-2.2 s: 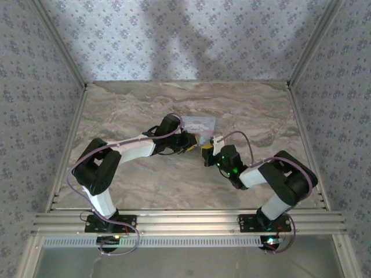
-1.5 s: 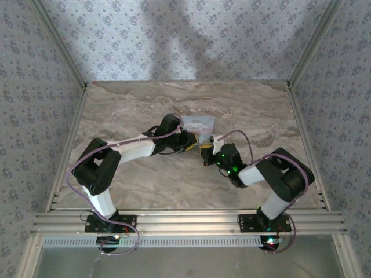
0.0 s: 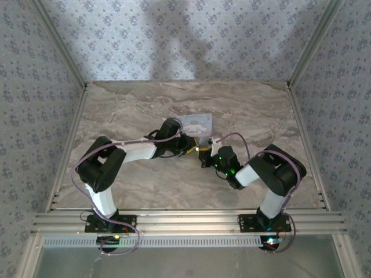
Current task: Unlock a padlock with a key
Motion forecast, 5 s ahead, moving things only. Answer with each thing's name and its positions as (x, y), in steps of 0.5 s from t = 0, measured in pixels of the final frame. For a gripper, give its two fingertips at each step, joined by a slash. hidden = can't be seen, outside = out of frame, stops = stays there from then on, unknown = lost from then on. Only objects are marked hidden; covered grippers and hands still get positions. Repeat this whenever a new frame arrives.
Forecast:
robot's left gripper: (195, 146)/(197, 144) (196, 146)/(198, 145) (192, 150)/(197, 146) (183, 155)/(188, 150) (187, 153)/(191, 148) (191, 151)/(193, 148) (193, 149)/(193, 148) stops
robot's right gripper: (199, 150)/(200, 150) (200, 151)/(201, 151) (200, 154)/(200, 154) (198, 155)/(198, 155) (196, 156)/(197, 156) (195, 157)/(196, 157) (195, 154)/(198, 155) (208, 143)/(222, 141) (225, 136)/(245, 134) (210, 152)/(229, 139) (199, 168)/(208, 151)

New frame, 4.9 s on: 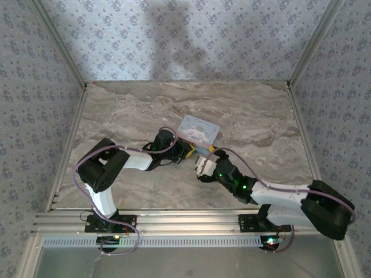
robot's left gripper: (194, 149)/(194, 148) (194, 149)/(195, 148) (194, 149)/(195, 148) (194, 149)/(195, 148) (194, 148)/(194, 147) (194, 147)/(194, 147) (193, 150)/(195, 146) (183, 146)/(187, 141) (174, 127)/(180, 124) (180, 127)/(187, 125) (181, 129)/(186, 127)
robot's right gripper: (200, 167)/(210, 149) (195, 163)/(201, 150) (195, 159)/(198, 152) (197, 155)/(198, 152) (197, 152)/(198, 152) (197, 152)/(197, 152) (197, 153)/(198, 153) (199, 157)/(200, 157) (200, 157)/(201, 157) (201, 159)/(205, 159) (204, 152)/(213, 153)

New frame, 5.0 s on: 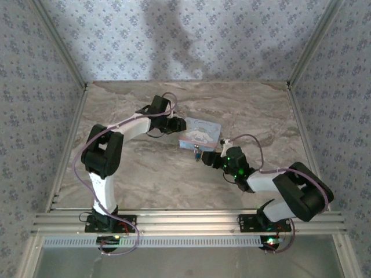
light blue tin box with cartoon lid: (200, 134) (195, 134) (191, 134) stops
robot's left gripper: (181, 129)/(186, 127) (175, 137)/(181, 135) (172, 139)/(179, 137) (171, 130)/(178, 128) (185, 131)/(192, 130) (185, 135)/(191, 134) stops
robot's right gripper: (204, 152)/(213, 153) (199, 142)/(209, 143) (199, 140)/(209, 140) (203, 144)/(213, 143) (197, 149)/(206, 147) (193, 147)/(200, 146) (193, 147)/(198, 147) (196, 148)/(198, 148) (198, 148)/(198, 148) (200, 147)/(201, 147) (201, 146)/(201, 146)

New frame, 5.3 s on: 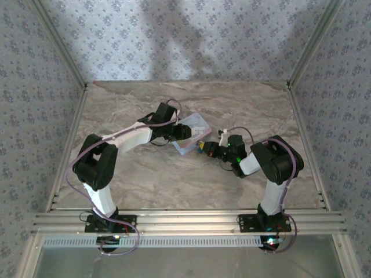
small blue padlock: (199, 149) (204, 143) (212, 141) (216, 161) (216, 180) (212, 181) stops
small silver key: (199, 153) (203, 147) (211, 145) (215, 166) (215, 185) (212, 187) stops
robot's left gripper: (185, 135)/(191, 134) (183, 135)/(190, 134) (167, 125)/(177, 124) (131, 129)/(147, 125) (127, 132)/(143, 127) (127, 134)/(143, 129) (120, 131)/(139, 126) (104, 122)/(127, 119) (101, 133)/(122, 131) (106, 133)/(126, 133) (108, 132)/(128, 132)
robot's right gripper: (202, 144)/(202, 144) (207, 138)/(207, 138) (216, 134)/(216, 134) (217, 157)/(217, 157) (215, 176)/(216, 176) (211, 176)/(214, 176) (220, 155)/(229, 155) (248, 133)/(269, 137) (253, 137)/(273, 140) (250, 134)/(270, 136) (248, 130)/(267, 131)

